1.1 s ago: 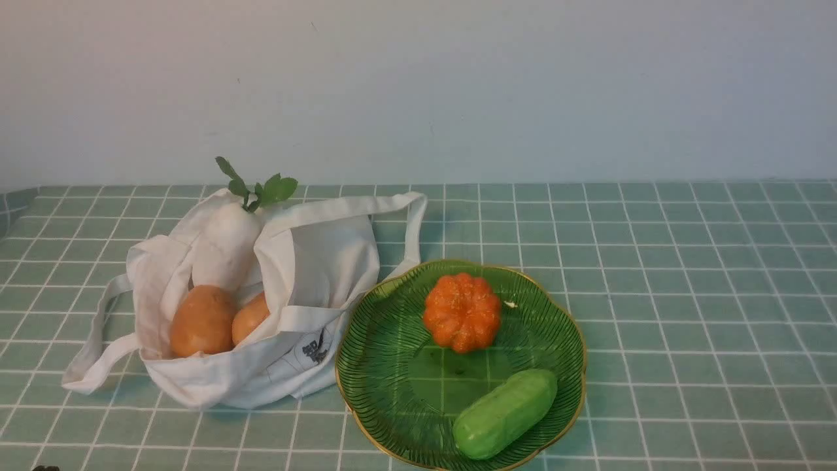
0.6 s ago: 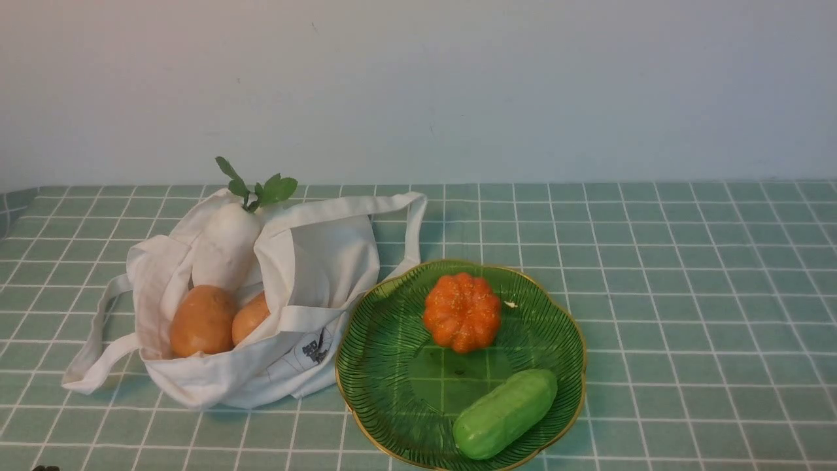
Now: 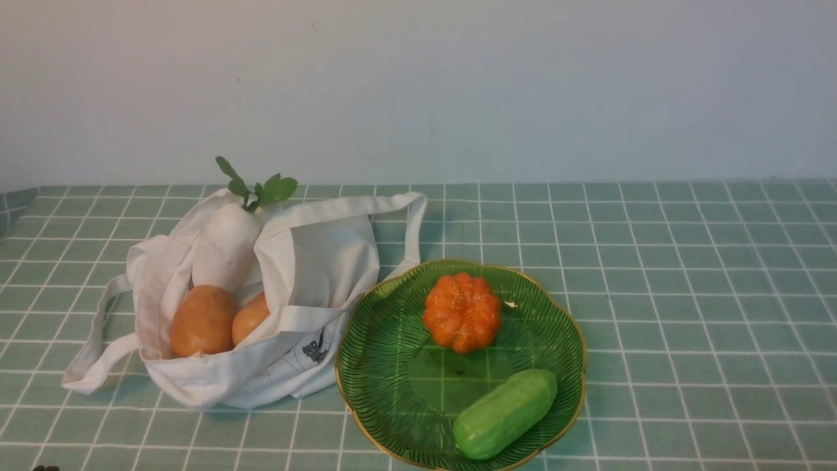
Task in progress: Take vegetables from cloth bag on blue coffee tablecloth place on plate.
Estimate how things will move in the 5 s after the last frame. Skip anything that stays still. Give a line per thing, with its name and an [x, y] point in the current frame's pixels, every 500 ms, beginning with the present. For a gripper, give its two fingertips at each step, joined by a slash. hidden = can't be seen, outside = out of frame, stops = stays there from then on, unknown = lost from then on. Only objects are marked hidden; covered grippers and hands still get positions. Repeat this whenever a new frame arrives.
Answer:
white radish with green leaves: [230, 241] [230, 241] [230, 241] [230, 241] [230, 241] [230, 241] [229, 242] [235, 247] [347, 293] [459, 340] [482, 355]
robot's left gripper: outside outside outside [82, 393]/[82, 393] [142, 334]/[142, 334] [201, 238]/[230, 242] [211, 227]/[262, 239] [199, 212]/[243, 225] [128, 165]/[187, 175] [451, 292]/[497, 313] [477, 313]/[514, 350]

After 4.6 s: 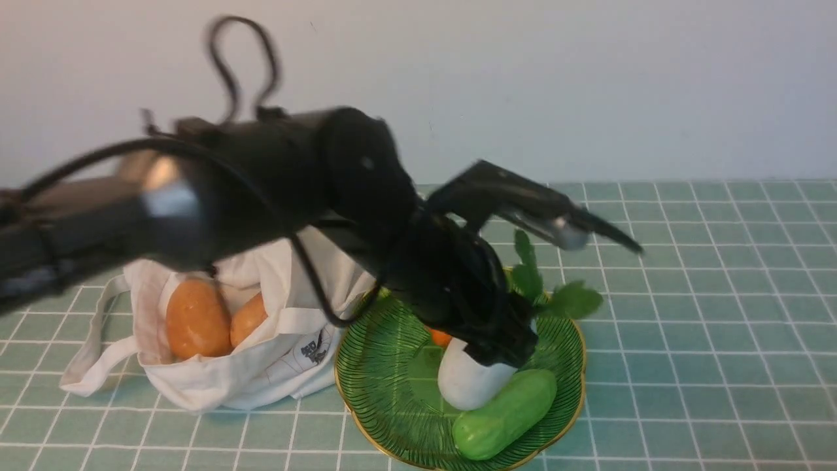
white radish with green leaves: [489, 352] [480, 357] [470, 362] [460, 366] stops
robot's left gripper: [481, 324]/[523, 354] [472, 313]/[514, 356] [487, 212]/[534, 251] [310, 99]/[310, 99] [185, 389]/[185, 389] outside [120, 444]/[120, 444] outside outside stops

